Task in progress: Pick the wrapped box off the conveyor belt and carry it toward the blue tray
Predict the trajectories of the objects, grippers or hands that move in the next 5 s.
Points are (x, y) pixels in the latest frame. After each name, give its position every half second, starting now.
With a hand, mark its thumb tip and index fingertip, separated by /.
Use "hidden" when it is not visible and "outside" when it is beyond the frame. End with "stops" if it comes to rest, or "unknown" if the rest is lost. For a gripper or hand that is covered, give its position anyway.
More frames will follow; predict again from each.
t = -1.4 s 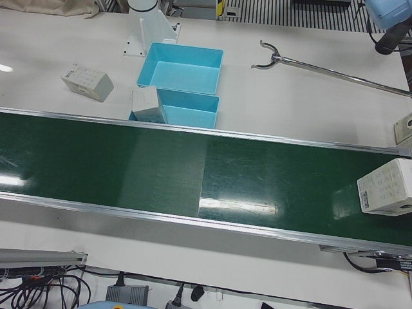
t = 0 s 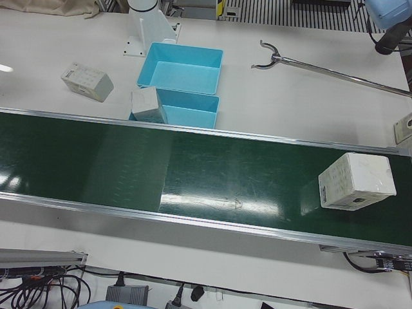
white plastic-wrapped box: (357, 181) (344, 179) (332, 178) (319, 176) (306, 175) (293, 173) (280, 172) (268, 170) (255, 169) (241, 167) (227, 166)

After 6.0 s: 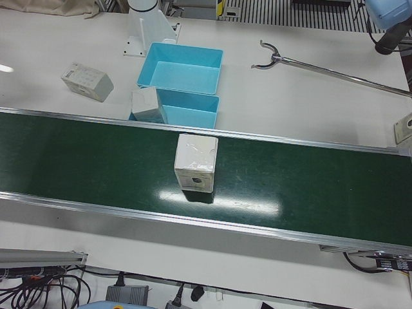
white plastic-wrapped box: (196, 162) (181, 161) (168, 159) (158, 158) (146, 157) (133, 155) (123, 154) (112, 153) (101, 151) (87, 150) (73, 149)

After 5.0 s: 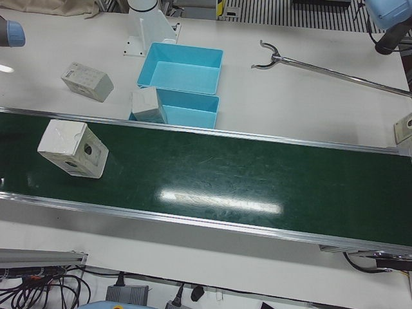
white plastic-wrapped box: (73, 149) (63, 147) (52, 146) (41, 145) (31, 144) (22, 143) (12, 141) (4, 140) (6, 121) (10, 99) (33, 74)

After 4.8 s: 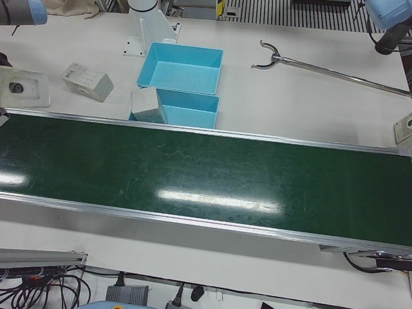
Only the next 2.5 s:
white plastic-wrapped box: (13, 87) (57, 58) (92, 48) (117, 42) (133, 37) (142, 33)
white plastic-wrapped box: hidden hidden hidden (406, 191) (396, 188) (390, 186)
white and black robot hand: outside (49, 26)/(50, 75) (79, 18)/(79, 67) (108, 10)/(108, 58) (124, 5)/(127, 48) (134, 3)/(138, 42)

